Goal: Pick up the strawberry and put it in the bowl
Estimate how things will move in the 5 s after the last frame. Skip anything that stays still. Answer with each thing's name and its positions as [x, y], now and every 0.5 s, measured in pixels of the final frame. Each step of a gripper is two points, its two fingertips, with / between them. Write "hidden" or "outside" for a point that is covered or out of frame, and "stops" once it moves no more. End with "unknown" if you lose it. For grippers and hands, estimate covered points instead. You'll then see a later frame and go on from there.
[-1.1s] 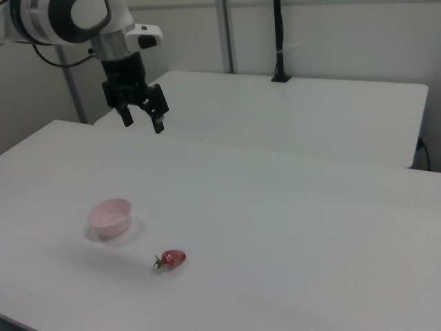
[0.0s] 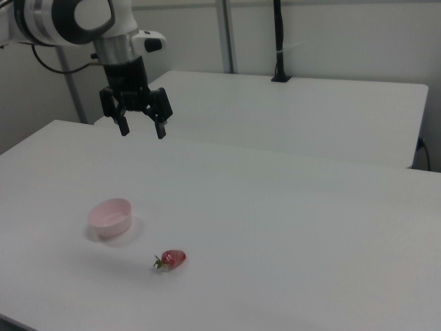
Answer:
red strawberry: [171, 259] [171, 259] [171, 259] [171, 259] [171, 259] [170, 256] [167, 248] [142, 227] [112, 202] [109, 210] [108, 217]
gripper: [162, 137]/[128, 134] [169, 164]/[134, 164] [177, 213]/[148, 209] [177, 238]/[156, 228] [180, 259]/[164, 249] [183, 265]/[169, 256] [179, 259]/[171, 254] [147, 212]/[137, 208] [121, 204]/[112, 201] [119, 214]/[109, 209] [124, 207]/[105, 199]

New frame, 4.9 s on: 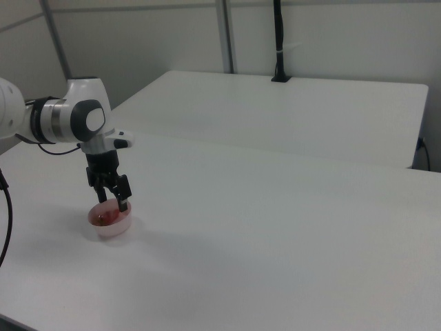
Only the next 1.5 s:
gripper: [124, 211]/[105, 203] [127, 188]/[108, 180] [133, 163]/[117, 155] [150, 148]/[131, 141]

